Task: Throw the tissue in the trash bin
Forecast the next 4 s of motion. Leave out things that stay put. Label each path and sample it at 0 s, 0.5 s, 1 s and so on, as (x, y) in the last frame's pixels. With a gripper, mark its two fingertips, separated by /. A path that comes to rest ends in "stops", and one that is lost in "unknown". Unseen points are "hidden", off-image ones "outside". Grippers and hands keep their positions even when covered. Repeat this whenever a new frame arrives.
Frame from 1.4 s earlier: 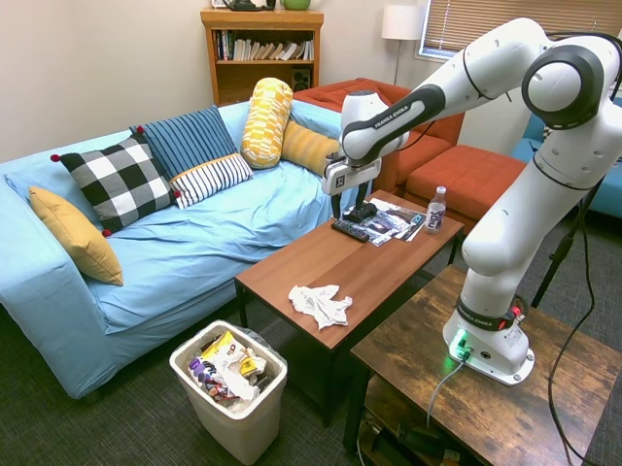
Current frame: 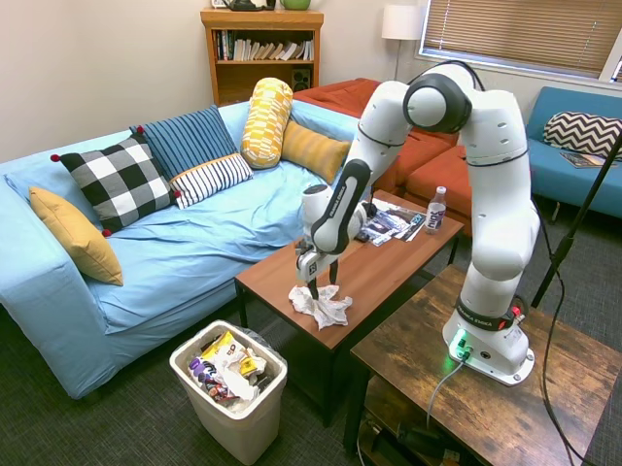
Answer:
crumpled white tissue: (320, 305) (320, 306) (322, 306) (325, 304) (322, 300) (295, 315) (262, 348) (237, 364) (236, 365)
robot gripper: (316, 299)/(332, 283) (309, 312)/(324, 296) (311, 310)/(323, 296) (315, 303)/(322, 292) (313, 296)/(319, 288) (284, 308)/(289, 301) (246, 344)/(252, 337) (222, 351)/(228, 343) (222, 352)/(229, 341)

